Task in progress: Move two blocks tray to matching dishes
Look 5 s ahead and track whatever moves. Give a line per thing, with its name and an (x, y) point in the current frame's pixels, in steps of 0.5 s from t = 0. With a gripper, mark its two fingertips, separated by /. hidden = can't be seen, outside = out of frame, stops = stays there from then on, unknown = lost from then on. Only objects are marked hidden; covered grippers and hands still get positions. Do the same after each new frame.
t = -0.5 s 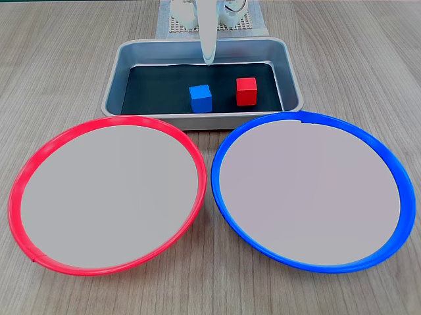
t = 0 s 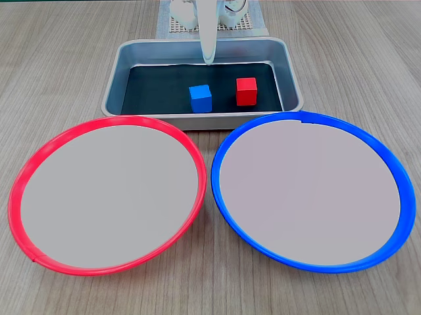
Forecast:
red block: (247, 91) (247, 91) (247, 91) (246, 90) (245, 82) (217, 75) (116, 157) (116, 204) (116, 222) stops
blue block: (201, 98) (201, 98) (201, 98) (201, 98) (201, 98) (201, 98) (201, 98) (201, 98) (201, 98) (201, 96) (215, 101)
white gripper: (209, 62)/(209, 64) (210, 47)/(209, 50) (211, 33)/(210, 36) (229, 58)/(223, 52) (246, 96)/(237, 81) (216, 90)/(211, 76) (119, 152)/(124, 136) (159, 89)/(153, 76) (184, 88)/(173, 70) (203, 111)/(189, 95) (219, 105)/(206, 90)

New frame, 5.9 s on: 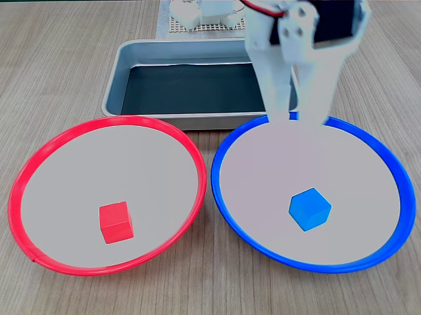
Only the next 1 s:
white gripper: (311, 136)/(280, 128) (266, 105)/(248, 101) (221, 73)/(215, 74)

